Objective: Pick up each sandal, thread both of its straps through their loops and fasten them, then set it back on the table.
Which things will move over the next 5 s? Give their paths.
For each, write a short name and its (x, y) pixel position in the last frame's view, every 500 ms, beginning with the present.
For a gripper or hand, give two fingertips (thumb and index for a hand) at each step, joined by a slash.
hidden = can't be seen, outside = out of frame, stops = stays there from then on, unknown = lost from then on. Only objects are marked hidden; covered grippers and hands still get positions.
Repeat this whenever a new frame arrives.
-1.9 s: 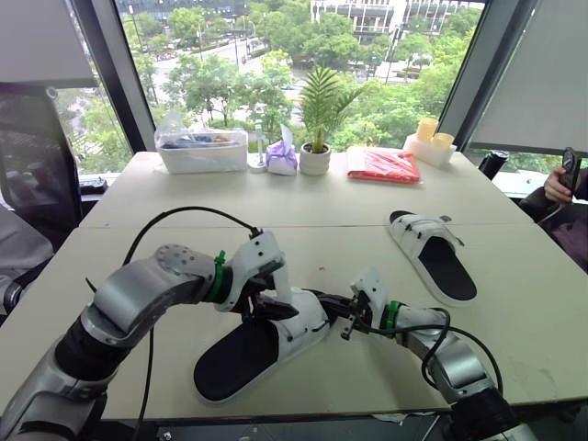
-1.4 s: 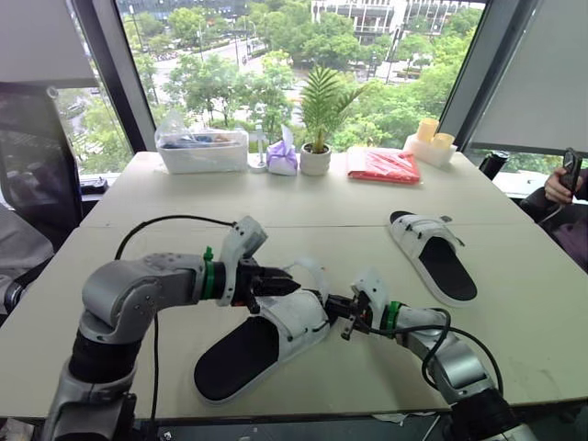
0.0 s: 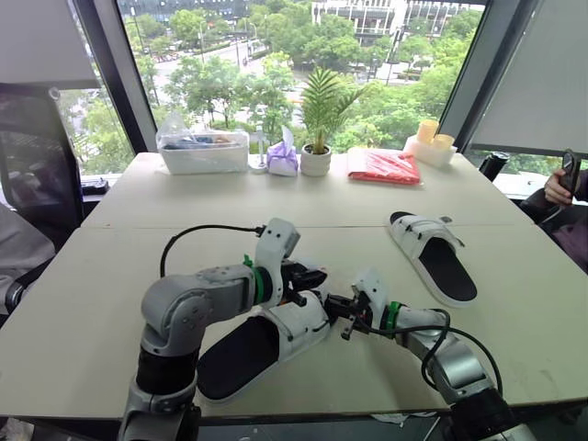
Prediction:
left gripper: (327, 276)/(323, 273) (323, 269)/(321, 266) (317, 277)/(315, 275) (319, 283)/(317, 281) (321, 289)/(319, 287) (321, 291)/(319, 289) (326, 292)/(324, 289) (310, 304)/(309, 302) (307, 297)/(305, 295) (310, 289)/(308, 287) (311, 287)/(310, 284)

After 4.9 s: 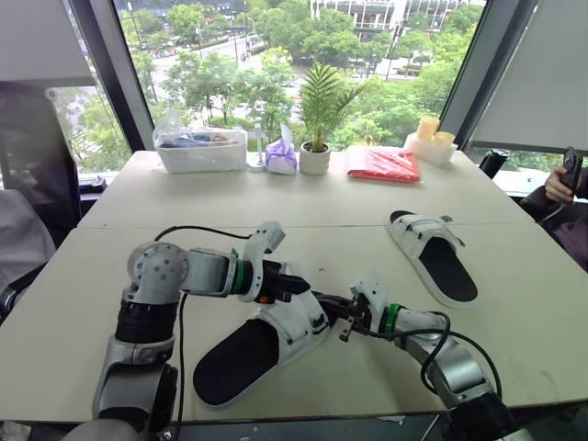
left gripper: (311, 288)/(309, 285) (315, 285)/(313, 282) (315, 290)/(313, 288) (309, 294)/(307, 292) (309, 295)/(307, 292) (313, 292)/(311, 289) (311, 289)/(309, 287) (315, 293)/(313, 290) (318, 291)/(316, 288) (320, 292)/(319, 289) (323, 293)/(322, 290)

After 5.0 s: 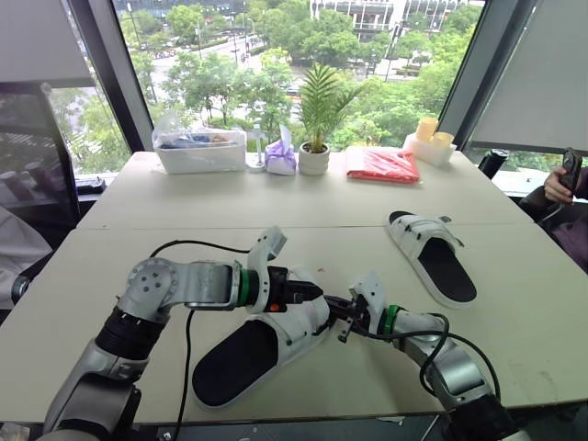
white sandal with black insole: (263, 345) (262, 346) (261, 348) (261, 348) (261, 348) (261, 348) (260, 346) (260, 345) (259, 335) (258, 319) (260, 305)
left gripper: (323, 293)/(322, 290) (317, 298)/(315, 295) (310, 302)/(309, 299) (312, 314)/(311, 312) (310, 316)/(309, 313) (314, 307)/(312, 304) (280, 320)/(278, 316) (284, 320)/(282, 317) (292, 311)/(290, 309) (283, 305)/(281, 303) (277, 300)/(276, 299)
right gripper: (311, 296)/(311, 303) (309, 296)/(310, 304) (308, 297)/(309, 304) (308, 297)/(309, 304) (309, 297)/(309, 304) (309, 297)/(310, 304) (307, 296)/(308, 303) (307, 295)/(308, 303) (309, 302)/(310, 309) (313, 315)/(315, 320) (317, 325)/(318, 329)

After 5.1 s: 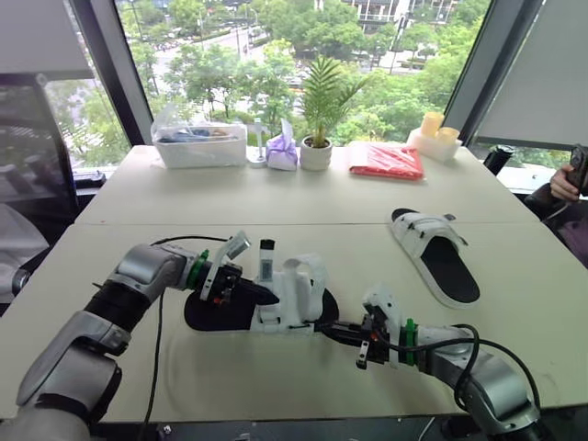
left gripper: (279, 301)/(277, 300) (284, 305)/(279, 294) (288, 311)/(276, 285) (317, 303)/(299, 278) (328, 291)/(313, 272) (329, 276)/(322, 267) (328, 269)/(326, 266) (326, 272)/(324, 269) (324, 275)/(322, 273) (323, 279)/(321, 276) (325, 282)/(323, 279)
right gripper: (317, 325)/(319, 330) (349, 315)/(350, 318) (351, 316)/(352, 319) (357, 308)/(357, 311) (356, 306)/(356, 309) (350, 306)/(351, 310) (346, 307)/(347, 311) (343, 307)/(345, 311) (341, 307)/(343, 312) stops

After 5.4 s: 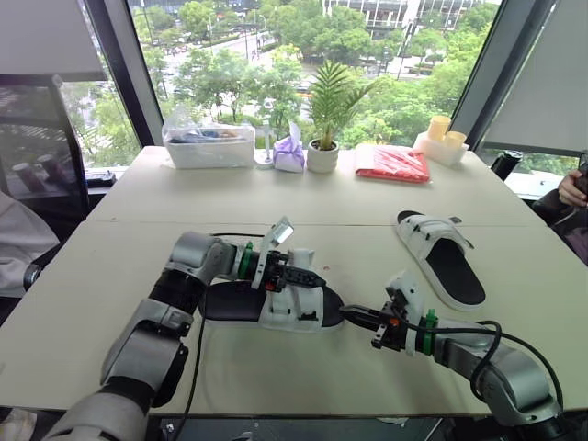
left gripper: (326, 284)/(324, 281) (326, 293)/(325, 290) (327, 302)/(325, 299) (327, 311)/(325, 308) (299, 344)/(292, 323) (282, 371)/(269, 336) (311, 364)/(296, 334) (314, 347)/(307, 334) (311, 328)/(309, 326) (317, 312)/(315, 309) (322, 296)/(321, 293)
right gripper: (338, 309)/(341, 313) (334, 312)/(336, 318) (330, 316)/(331, 322) (325, 320)/(326, 326) (322, 320)/(323, 327) (318, 320)/(319, 327) (318, 316)/(319, 324) stops
human hand: (586, 179)/(581, 174) (586, 179)/(581, 174) (586, 179)/(581, 174) (586, 179)/(581, 174) (583, 180)/(573, 175) (580, 181)/(567, 176) stops

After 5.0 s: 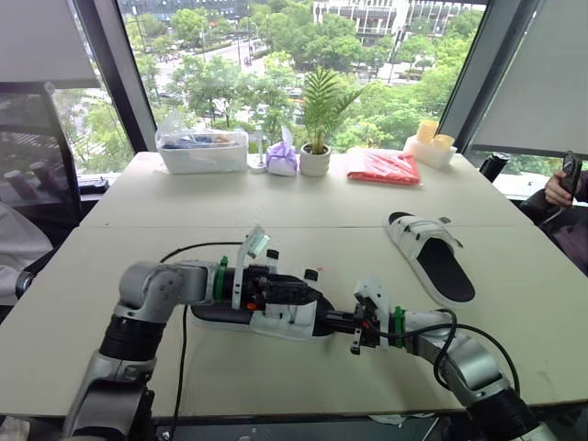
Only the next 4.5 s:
white sandal with black insole: (264, 308) (264, 308) (264, 308) (264, 308) (264, 311) (262, 312) (266, 312) (280, 303) (282, 234) (276, 233)
left gripper: (322, 296)/(321, 293) (314, 267)/(302, 245) (317, 278)/(317, 271) (321, 260)/(319, 253) (306, 248)/(294, 230) (273, 286)/(258, 267) (289, 309)/(282, 305) (302, 296)/(299, 298) (303, 215)/(301, 218) (293, 192)/(293, 208)
right gripper: (317, 315)/(318, 322) (317, 315)/(318, 323) (316, 316)/(317, 323) (319, 314)/(320, 321) (332, 310)/(334, 316) (359, 298)/(361, 301) (365, 303)/(366, 306) (367, 305)/(368, 308) (373, 279)/(374, 281) (376, 270)/(377, 273)
human hand: (580, 179)/(566, 175) (579, 178)/(566, 173) (578, 177)/(564, 172) (579, 177)/(565, 172) (582, 175)/(568, 170) (578, 172)/(564, 166) (585, 175)/(573, 170) (586, 175)/(574, 171) (586, 183)/(584, 175) (586, 180)/(584, 174)

